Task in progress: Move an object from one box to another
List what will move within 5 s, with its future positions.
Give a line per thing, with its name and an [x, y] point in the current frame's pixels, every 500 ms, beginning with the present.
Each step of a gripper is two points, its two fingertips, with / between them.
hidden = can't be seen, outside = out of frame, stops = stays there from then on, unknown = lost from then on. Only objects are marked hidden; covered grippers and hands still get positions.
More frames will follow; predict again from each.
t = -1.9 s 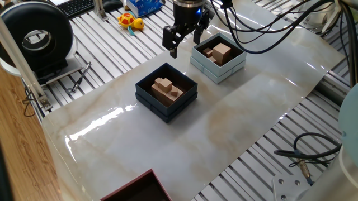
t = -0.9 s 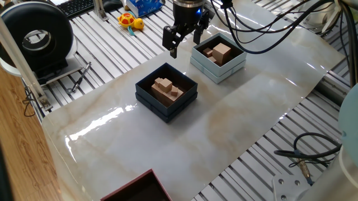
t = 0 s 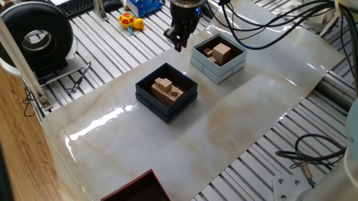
gripper: [179, 48]/[179, 48] [179, 47]/[179, 47] [176, 47]/[177, 47] [175, 51]/[176, 50] [171, 62]/[174, 61] [167, 68]/[172, 65] [166, 70]/[173, 65] [170, 76]/[178, 69] [173, 84]/[180, 76] [175, 89]/[182, 80] [176, 92]/[182, 82]

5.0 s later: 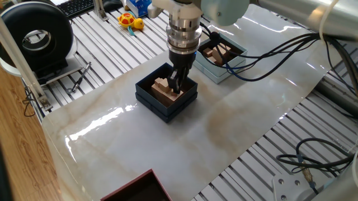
small wooden cube: [175, 91] [175, 91] hidden hidden hidden hidden hidden hidden hidden hidden [206, 49]
gripper: [176, 92]/[182, 82] [175, 93]/[182, 83] [173, 96]/[179, 86] [173, 95]/[175, 90] [174, 90]/[174, 89] [177, 83]/[177, 83] [177, 74]/[177, 73] [187, 67]/[187, 67] [195, 60]/[195, 60] [204, 54]/[205, 54] [206, 50]/[206, 50]

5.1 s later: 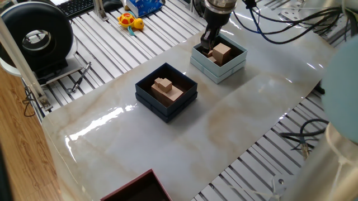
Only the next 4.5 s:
small wooden cube: [206, 49] [208, 49] [211, 43] [214, 38] [219, 36] [223, 41] [224, 44] stops
gripper: [207, 50]/[207, 49] [210, 49]/[210, 49] [211, 46]/[211, 46] [214, 42]/[214, 42] [218, 40]/[218, 40] [222, 41]/[222, 41] [224, 44]/[226, 42] [222, 46]/[227, 39] [224, 42]/[229, 35] [227, 31]/[227, 31]

